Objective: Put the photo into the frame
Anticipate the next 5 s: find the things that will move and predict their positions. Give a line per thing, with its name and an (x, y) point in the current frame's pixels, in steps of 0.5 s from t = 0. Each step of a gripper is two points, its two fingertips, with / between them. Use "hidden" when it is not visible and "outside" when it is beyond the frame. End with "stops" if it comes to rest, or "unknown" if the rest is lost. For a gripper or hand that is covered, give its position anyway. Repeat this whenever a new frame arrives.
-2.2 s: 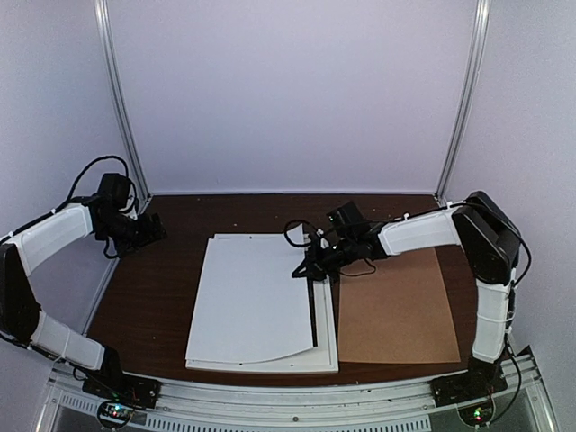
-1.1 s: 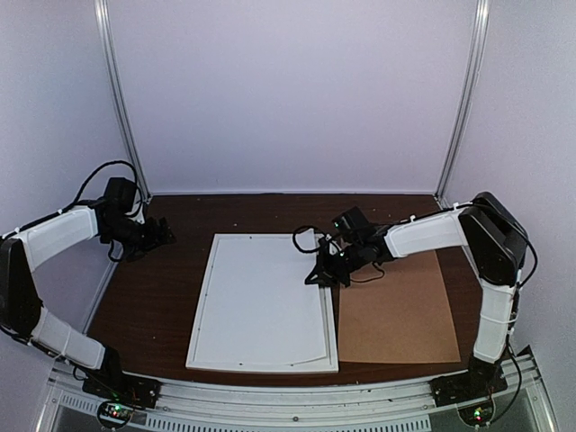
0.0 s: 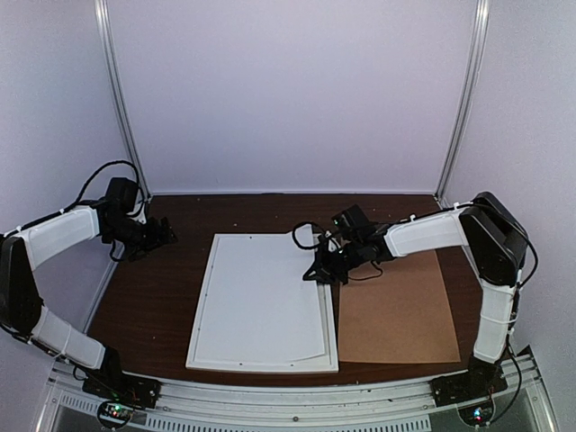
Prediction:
robot's left gripper: (150, 253)/(177, 240) (151, 254)/(179, 241) (152, 255)/(179, 242) (153, 255)/(180, 243) (153, 255)/(180, 243) (154, 256)/(182, 243) (159, 257)/(187, 245) (198, 258)/(229, 257) (281, 264)/(312, 273) (337, 280)/(366, 292) (337, 291)/(366, 302)
robot's right gripper: (305, 278)/(305, 278) (305, 280)/(305, 280) (306, 282)/(306, 282) (305, 280)/(305, 280) (303, 281)/(307, 284) (304, 281)/(314, 286) (318, 279)/(330, 282) (383, 267)/(398, 269) (425, 278)/(451, 287) (433, 285)/(457, 295) (433, 287)/(458, 298)

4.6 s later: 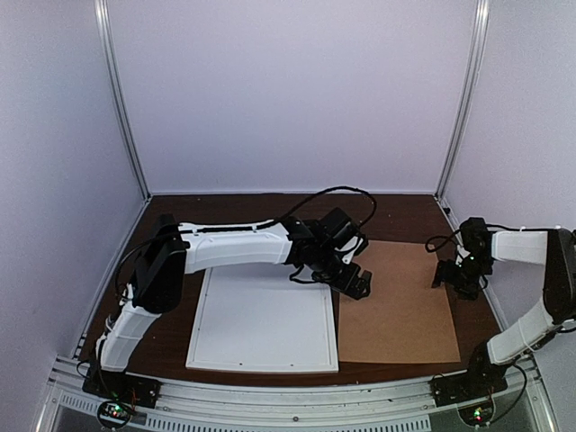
white photo sheet: (265, 298) (264, 298) (260, 297) (260, 297) (257, 297) stops
white picture frame: (265, 298) (264, 298) (260, 297) (260, 297) (257, 297) stops
brown backing board: (393, 299) (393, 299) (393, 299) (392, 298) (387, 297) (389, 295) (394, 293) (410, 291) (417, 290) (416, 292) (408, 294)
robot's left gripper: (338, 282)/(367, 294) (337, 291)/(366, 302) (331, 290)/(362, 300) (338, 291)/(369, 296) (332, 291)/(362, 295) (327, 290)/(358, 292) (336, 292)/(366, 294) (332, 292)/(362, 294) stops
robot's right gripper: (433, 285)/(457, 296) (433, 287)/(458, 298) (433, 284)/(455, 296) (426, 277)/(443, 289) (427, 267)/(440, 280) (429, 239)/(437, 252) (403, 233)/(408, 245) (431, 242)/(451, 257) (445, 260)/(468, 273) (445, 261)/(466, 274) (437, 270)/(454, 286)

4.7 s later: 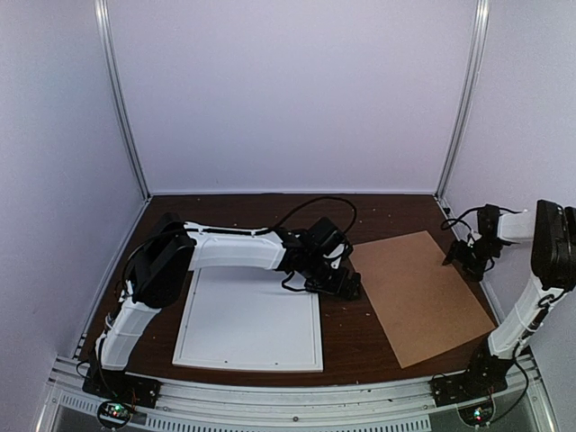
white photo sheet: (253, 297) (253, 297) (253, 297) (253, 297) (252, 297) (252, 297) (251, 297) (246, 297) (239, 296) stops
white picture frame: (253, 297) (253, 297) (253, 297) (253, 297) (252, 297) (252, 297) (251, 297) (246, 297) (239, 296) stops
brown backing board: (415, 293) (403, 295) (391, 298) (387, 298) (384, 298) (381, 299) (377, 299) (376, 299) (376, 299) (372, 298) (365, 285)
robot's left gripper: (330, 291)/(360, 296) (329, 291)/(359, 293) (331, 294)/(360, 286) (333, 294)/(357, 281) (349, 282)/(366, 270) (329, 277)/(354, 270) (324, 291)/(351, 287) (316, 291)/(344, 289) (314, 292)/(343, 290) (317, 292)/(345, 286) (307, 289)/(335, 283)
robot's right gripper: (443, 263)/(463, 277) (432, 278)/(447, 294) (427, 277)/(444, 293) (424, 279)/(441, 293) (416, 283)/(433, 297) (416, 285)/(433, 298) (415, 285)/(433, 298) (415, 285)/(433, 298) (413, 285)/(431, 298) (411, 286)/(427, 298) (411, 255)/(422, 269)

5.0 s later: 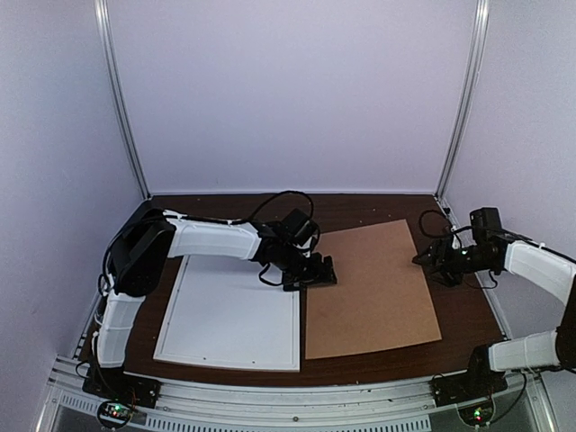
brown backing board: (365, 286) (361, 268) (352, 258) (341, 251) (331, 250) (323, 250) (314, 251) (306, 252) (294, 258) (287, 263) (283, 265)
robot's left gripper: (308, 290)/(336, 283) (304, 289)/(332, 281) (298, 286)/(326, 277) (299, 287)/(327, 278) (283, 258)/(312, 249) (270, 230)/(300, 219) (278, 222)/(304, 206) (278, 216)/(303, 199) (274, 220)/(295, 206) (265, 228)/(279, 222) (258, 232)/(268, 230)
robot's right gripper: (412, 260)/(423, 274) (401, 223)/(408, 237) (377, 204)/(383, 217) (341, 214)/(349, 229) (324, 213)/(335, 230) (314, 211)/(327, 229) (313, 208)/(325, 226) (311, 211)/(324, 229) (311, 212)/(324, 230) (314, 219)/(327, 236) (312, 222)/(326, 238)

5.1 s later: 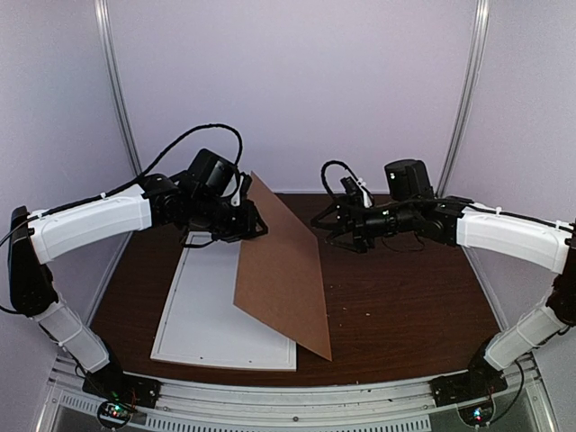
white photo sheet: (232, 295) (232, 295) (232, 295) (232, 295) (232, 295) (232, 295) (232, 295) (234, 295) (244, 296) (254, 296) (264, 297)
white picture frame: (232, 295) (232, 295) (232, 295) (232, 295) (232, 295) (232, 295) (232, 295) (234, 295) (244, 296) (254, 296) (264, 297)
brown backing board: (283, 266) (273, 261) (263, 256) (229, 230) (192, 221) (193, 221) (195, 221) (197, 222) (205, 226) (219, 235) (242, 250)
robot's left gripper: (258, 233)/(267, 231) (260, 231)/(262, 230) (242, 221)/(243, 221) (191, 190)/(191, 190) (163, 186)/(163, 185) (164, 185)/(164, 185) (165, 186)/(166, 185) (167, 187)/(167, 186) (171, 190)/(171, 190) (183, 206)/(184, 205) (207, 222)/(207, 222)
robot's right gripper: (312, 223)/(326, 240) (313, 226)/(327, 243) (324, 229)/(339, 244) (330, 243)/(352, 251) (292, 272)/(317, 270) (288, 289)/(307, 285) (286, 290)/(303, 286) (289, 289)/(302, 286) (297, 287)/(305, 286) (323, 288)/(332, 286) (339, 253)/(354, 253)

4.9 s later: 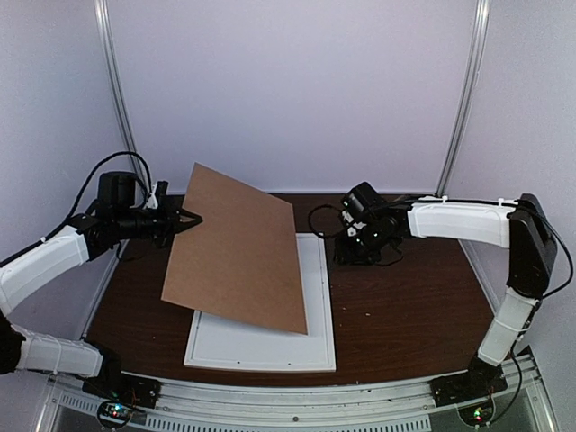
brown backing board: (239, 248) (254, 258) (261, 263) (265, 268) (266, 271) (266, 274) (264, 276) (263, 278) (264, 278) (266, 281) (265, 288)
robot's left gripper: (201, 220)/(201, 220) (220, 231)/(220, 230) (229, 237)/(229, 237) (230, 241)/(231, 240) (232, 247)/(232, 246) (232, 247)/(232, 247) (231, 249)/(231, 248) (230, 250)/(231, 250) (229, 252)/(230, 252) (233, 254)/(234, 254) (223, 274)/(235, 263)
robot's right gripper: (335, 261)/(350, 261) (352, 256)/(367, 256) (352, 260)/(367, 260) (352, 264)/(367, 264) (352, 266)/(367, 266) (348, 266)/(375, 266) (348, 265)/(378, 265) (349, 266)/(379, 266) stops

